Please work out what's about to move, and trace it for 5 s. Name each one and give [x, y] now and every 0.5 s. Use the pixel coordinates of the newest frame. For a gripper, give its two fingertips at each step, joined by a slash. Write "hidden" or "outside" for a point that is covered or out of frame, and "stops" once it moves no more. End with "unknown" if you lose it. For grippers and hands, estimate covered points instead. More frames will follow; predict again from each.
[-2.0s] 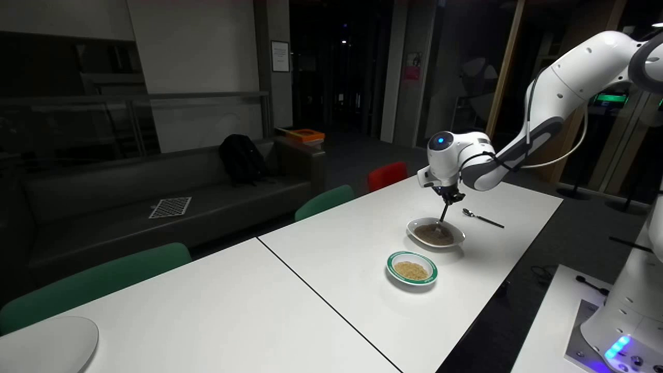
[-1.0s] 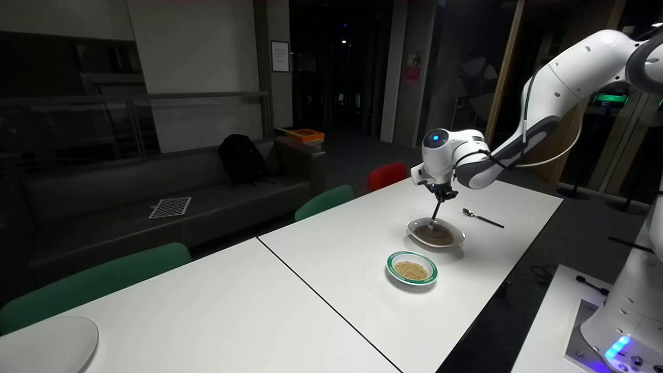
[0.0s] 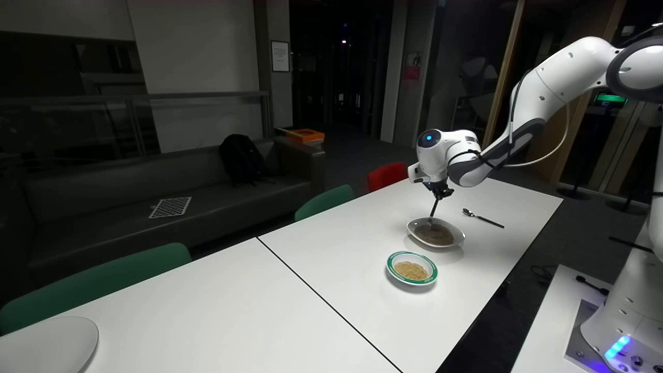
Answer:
black-handled metal fork: [432, 213] [436, 213] [441, 212] [445, 212] [449, 213] [452, 214] [453, 214] [451, 215] [448, 217] [444, 218] [441, 218]
gripper: [437, 197]/[439, 198] [440, 195]/[442, 196] [447, 194]/[449, 195] [452, 194]/[454, 196] [455, 197]/[457, 198] [457, 198]/[460, 199] [458, 199]/[460, 200] [456, 200]/[459, 201] [453, 201]/[455, 202] [448, 202]/[450, 204] [445, 203]/[448, 204]

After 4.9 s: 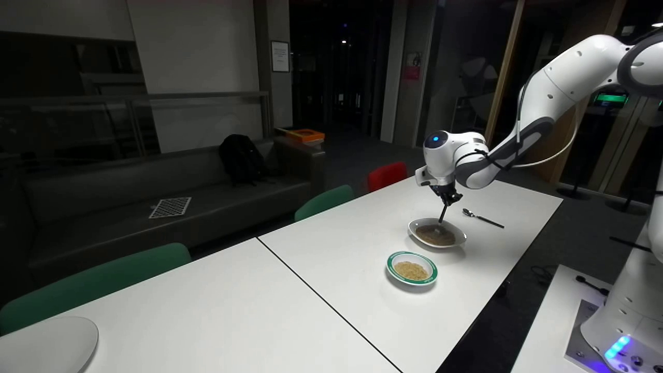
gripper: [446, 203]/[448, 204] [441, 204]/[444, 205] [440, 204]/[443, 205] [442, 200]/[444, 201] [449, 195]/[452, 197] [455, 194]/[458, 195] [457, 196]/[459, 197] [456, 199]/[459, 201] [454, 200]/[456, 201] [449, 201]/[451, 202] [441, 201]/[443, 202]

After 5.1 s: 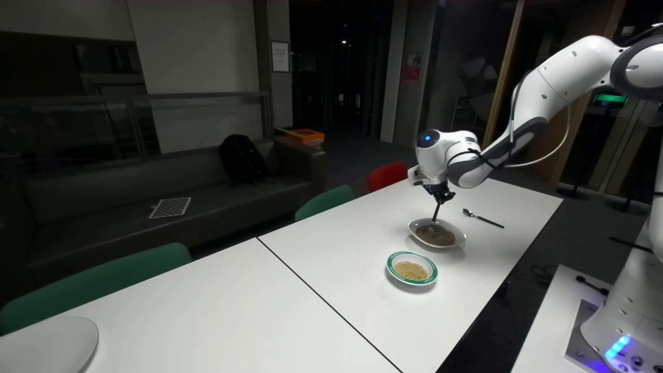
black-handled metal fork: [434, 218] [431, 216] [436, 214] [444, 210] [447, 212] [447, 215] [445, 216] [442, 216] [436, 216] [430, 216] [426, 216]
gripper: [438, 201]/[441, 202] [435, 201]/[437, 202] [440, 197]/[443, 198] [448, 193]/[450, 194] [451, 194]/[453, 195] [450, 198]/[452, 199] [449, 198]/[451, 199] [445, 198]/[447, 199] [439, 198]/[442, 199] [433, 199]/[435, 200] [429, 199]/[431, 200]

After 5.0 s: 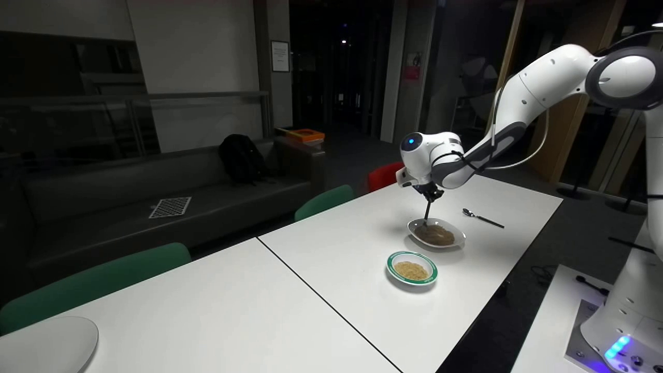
black-handled metal fork: [426, 216] [426, 216] [430, 211] [435, 210] [441, 211] [443, 212] [442, 214] [439, 214] [436, 214] [432, 215] [427, 216]
gripper: [429, 199]/[431, 200] [429, 199]/[431, 200] [433, 193]/[435, 194] [438, 191]/[440, 192] [443, 192]/[445, 193] [445, 194]/[448, 195] [444, 195]/[446, 196] [441, 196]/[444, 197] [438, 196]/[440, 197] [435, 197]/[437, 198] [431, 198]/[433, 199]

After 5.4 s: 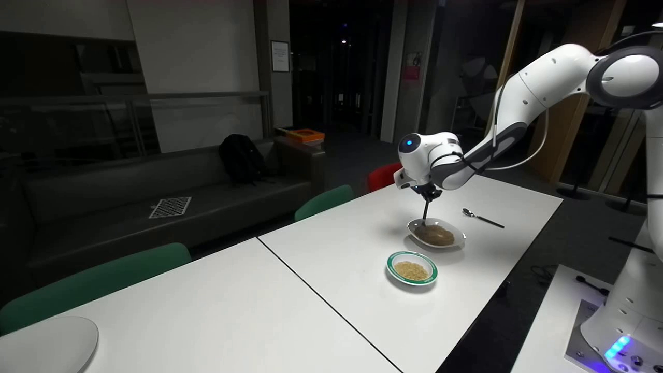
black-handled metal fork: [424, 217] [423, 216] [426, 212] [435, 204] [440, 205] [443, 208] [446, 212] [449, 214] [448, 216] stops
gripper: [427, 199]/[429, 200] [426, 199]/[428, 200] [429, 195]/[431, 196] [440, 187]/[442, 188] [447, 186]/[449, 187] [450, 191]/[452, 192] [455, 195]/[458, 196] [459, 197]/[462, 197] [458, 202]/[460, 203] [458, 206]/[460, 207] [456, 207]/[458, 208]

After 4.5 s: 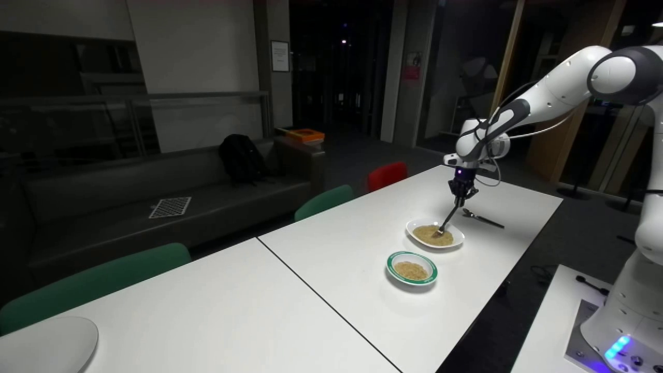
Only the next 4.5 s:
gripper: [458, 206]/[460, 207] [457, 207]/[459, 208] [454, 209]/[456, 210] [455, 209]/[457, 210] [451, 210]/[453, 211] [451, 212]/[453, 213] stops

